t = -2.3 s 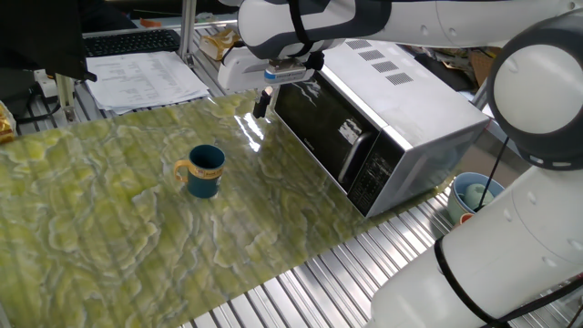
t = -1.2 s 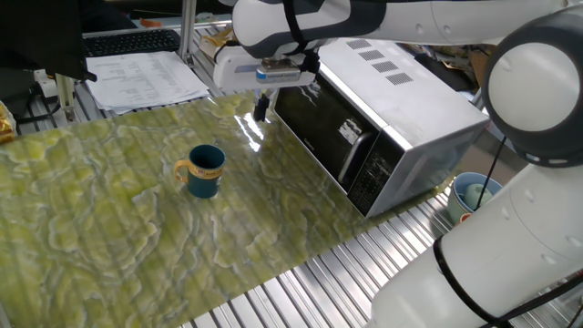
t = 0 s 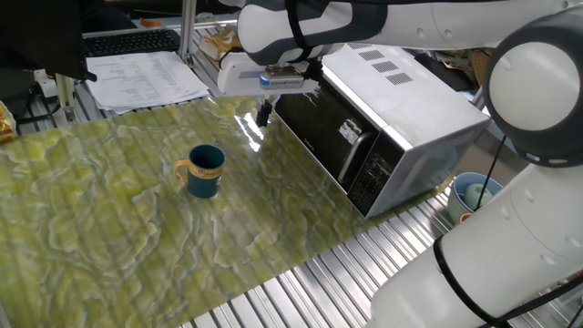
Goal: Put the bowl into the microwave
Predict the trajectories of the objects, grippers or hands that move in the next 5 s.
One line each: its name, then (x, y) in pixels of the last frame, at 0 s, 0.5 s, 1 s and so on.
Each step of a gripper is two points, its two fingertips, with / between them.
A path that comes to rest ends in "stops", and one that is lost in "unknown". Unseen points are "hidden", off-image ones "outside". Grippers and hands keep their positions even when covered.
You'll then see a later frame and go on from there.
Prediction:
gripper: (261, 124)/(261, 124) (274, 126)/(274, 126) (277, 130)/(277, 130) (279, 134)/(279, 134) (280, 136)/(280, 136) (280, 136)/(280, 136) (282, 135)/(282, 135) (284, 133)/(284, 133) (294, 129)/(294, 129) (299, 130)/(299, 130) (301, 131)/(301, 131)

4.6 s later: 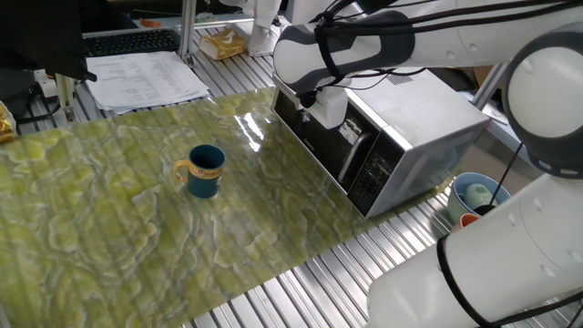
gripper: (300, 131)/(300, 131) (301, 131)/(301, 131) (299, 132)/(299, 132) (302, 134)/(302, 134) (306, 136)/(306, 136) (328, 135)/(328, 135) (339, 137)/(339, 137) (343, 142)/(343, 142) (347, 144)/(347, 144) (349, 145)/(349, 145) (352, 144)/(352, 144)

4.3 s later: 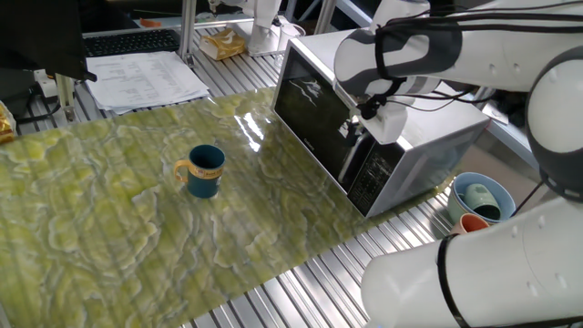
gripper: (349, 144)/(349, 144) (350, 145)/(350, 145) (352, 143)/(352, 143) (352, 143)/(352, 143) (352, 143)/(352, 143) (352, 143)/(352, 143) (362, 153)/(342, 130) stops

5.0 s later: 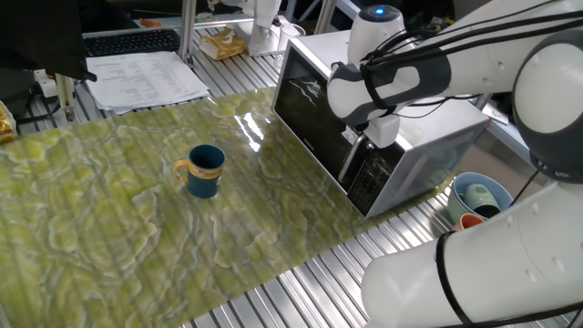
gripper: (363, 155)/(342, 132) (365, 157)/(343, 136) (366, 158)/(343, 136) (365, 158)/(343, 136) (365, 158)/(343, 136) (365, 158)/(343, 136) (365, 158)/(343, 136) (356, 150)/(353, 147) (352, 150)/(350, 147) (344, 152)/(342, 149) (340, 152)/(338, 149)

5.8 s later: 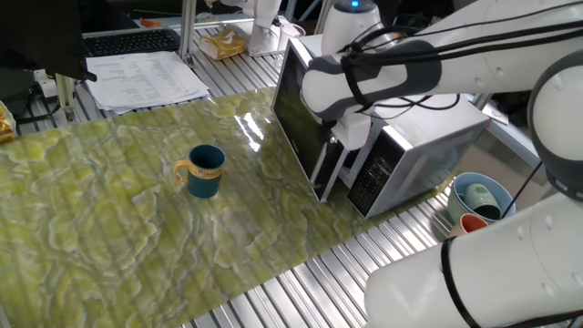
gripper: (329, 153)/(327, 150) (329, 153)/(327, 150) (331, 154)/(319, 137) (325, 146)/(307, 121) (321, 134)/(300, 110) (330, 123)/(307, 101) (336, 121)/(312, 101) (350, 116)/(322, 99) (361, 115)/(332, 101) (369, 116)/(339, 103) (380, 117)/(349, 106)

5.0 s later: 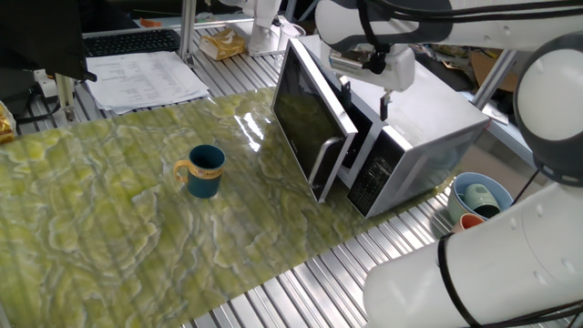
microwave door: (309, 119) (309, 119) (307, 119) (304, 119) (298, 119) (290, 119) (283, 119) (273, 117) (269, 116) (267, 115) (264, 114)
gripper: (381, 118)/(350, 107) (382, 120)/(351, 109) (376, 124)/(345, 112) (370, 126)/(340, 111) (351, 132)/(323, 115) (342, 129)/(315, 110) (329, 129)/(302, 109) (318, 126)/(291, 106) (311, 125)/(283, 104) (309, 125)/(282, 104) (302, 125)/(275, 105)

